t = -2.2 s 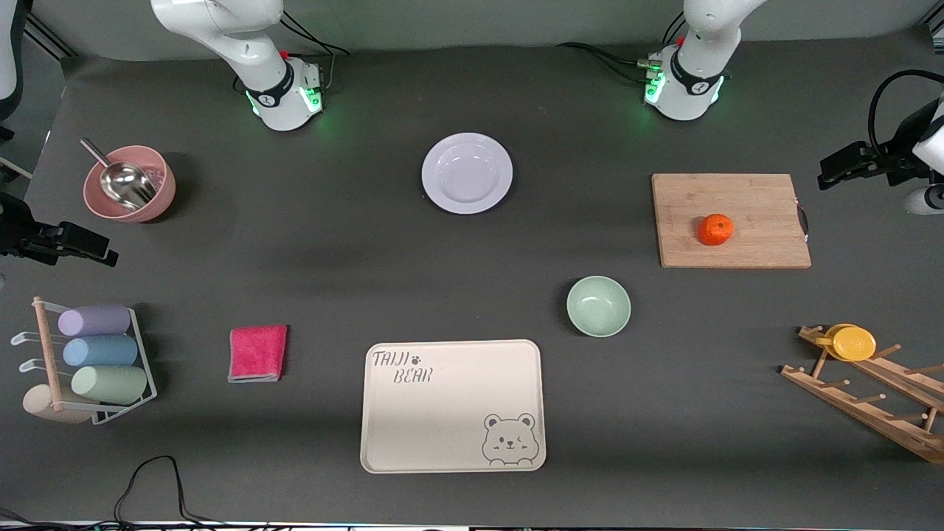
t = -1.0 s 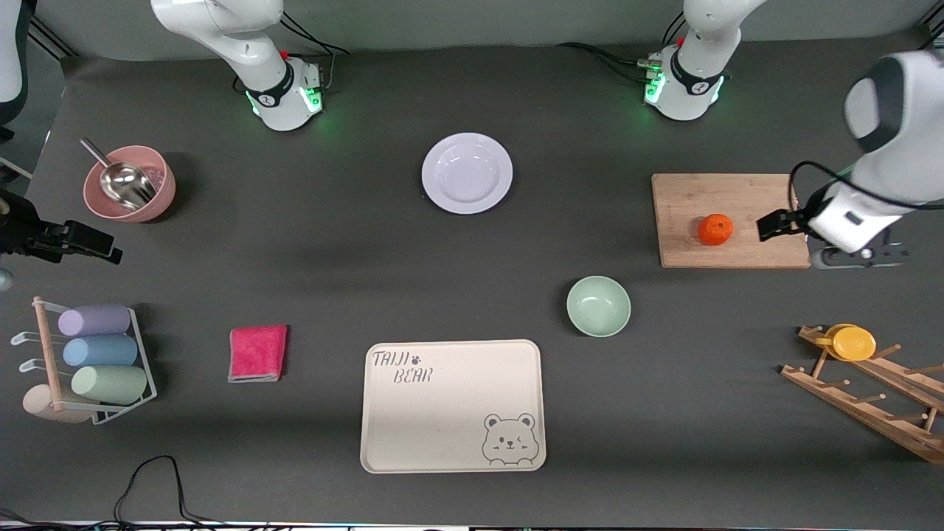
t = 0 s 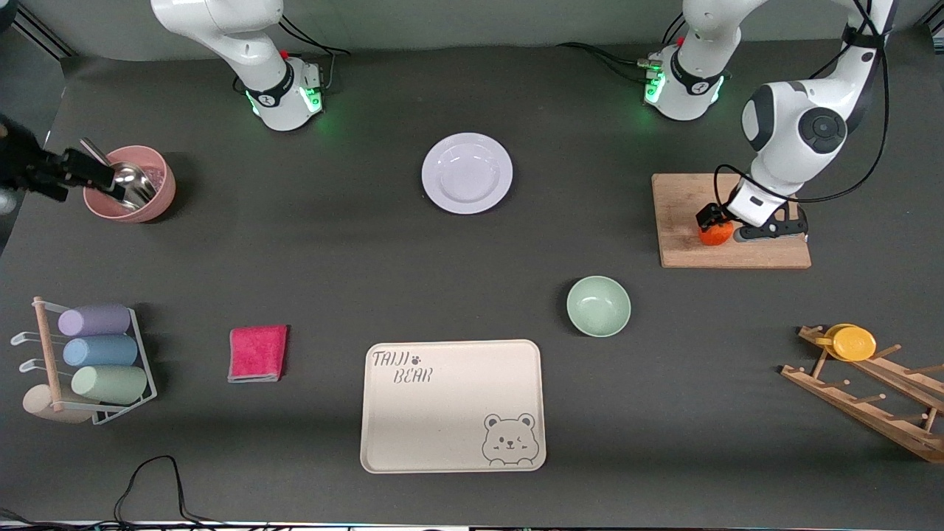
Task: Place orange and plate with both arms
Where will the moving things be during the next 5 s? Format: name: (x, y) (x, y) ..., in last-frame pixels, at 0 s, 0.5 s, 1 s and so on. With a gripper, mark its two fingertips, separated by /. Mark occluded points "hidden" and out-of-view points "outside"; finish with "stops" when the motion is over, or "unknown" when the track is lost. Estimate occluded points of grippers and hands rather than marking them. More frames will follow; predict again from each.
orange: (715, 229) (715, 229) (713, 230) (711, 230) (710, 230) (706, 227) (674, 212) (550, 164) (485, 162) (472, 178) (470, 183)
robot's left gripper: (705, 229)/(744, 224) (696, 233)/(734, 228) (694, 233)/(731, 229) (693, 232)/(731, 230) (692, 232)/(730, 230) (693, 232)/(720, 231) (661, 216)/(691, 215) (529, 159)/(561, 155) (466, 161)/(494, 154) (455, 181)/(480, 172) (455, 187)/(483, 175)
robot's right gripper: (68, 198)/(121, 197) (102, 161)/(149, 157) (159, 172)/(191, 161) (229, 186)/(248, 171) (278, 196)/(286, 178) (318, 200)/(320, 181) (341, 203)/(342, 183) (349, 197)/(351, 178) (351, 195)/(352, 179) stops

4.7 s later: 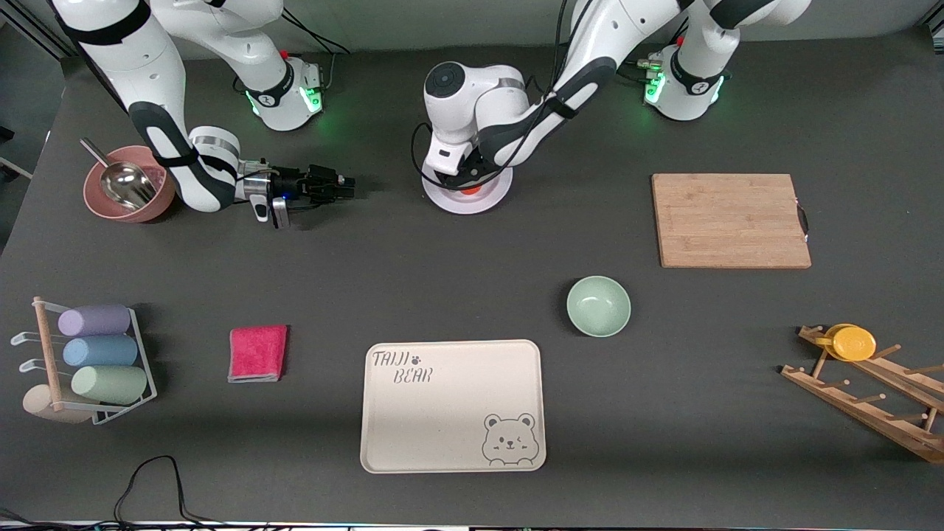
robot's left gripper: (456, 184)/(480, 174) (456, 193)/(491, 180) (503, 225)/(545, 219) (639, 243)/(693, 240) (822, 228)/(889, 221) (865, 177)/(931, 174) (818, 192)/(880, 194) stops
robot's right gripper: (355, 192)/(356, 182) (356, 191)/(357, 183) (365, 191)/(366, 183) (389, 192)/(391, 183) (414, 186)/(416, 178) (425, 185)/(428, 177) (427, 186)/(430, 177) (429, 185)/(432, 176) (434, 181)/(434, 178) stops

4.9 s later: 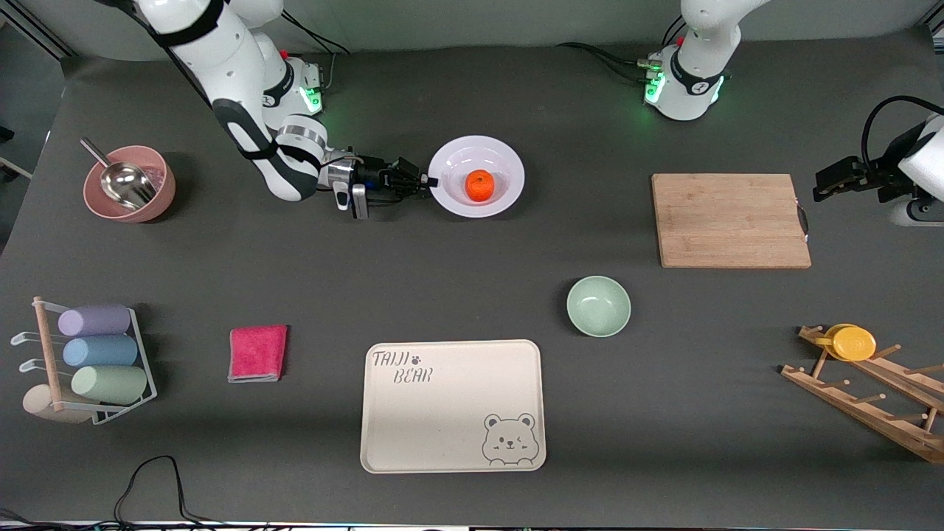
orange: (479, 186) (461, 195) (442, 205) (440, 280) (440, 361) (444, 385) (446, 403) (440, 416) (446, 413) stops
white plate: (476, 176) (458, 184) (439, 193) (435, 268) (436, 349) (440, 371) (444, 390) (439, 404) (444, 401) stops
robot's right gripper: (439, 184)/(439, 183) (434, 171)/(434, 170) (397, 202)/(397, 201) (390, 286)/(390, 286) (390, 363)/(390, 363) (402, 393)/(402, 392) (401, 400)/(401, 400) (397, 410)/(397, 410) (402, 407)/(403, 407) stops

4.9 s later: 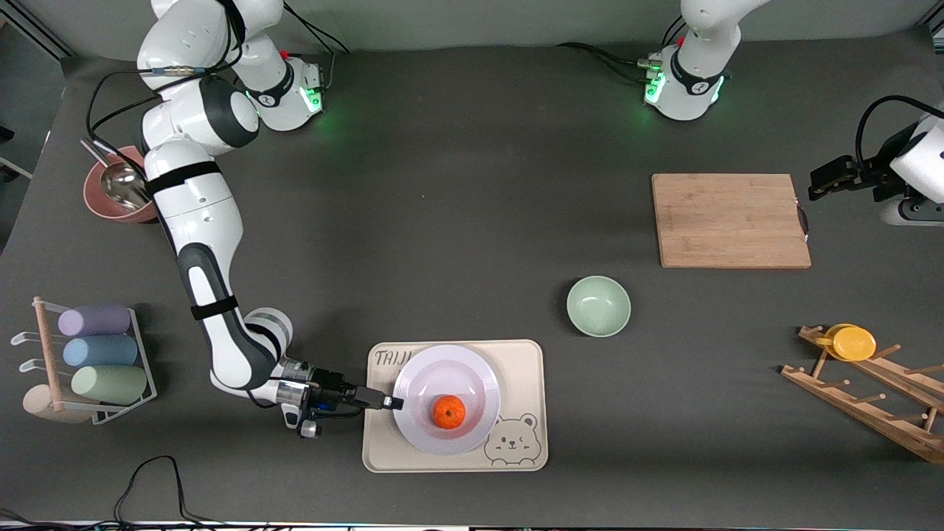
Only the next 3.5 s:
robot's right gripper: (404, 407)/(405, 405) (387, 411)/(390, 409) (341, 405)/(347, 403) (264, 365)/(279, 359) (154, 310)/(189, 296) (82, 240)/(129, 234) stops

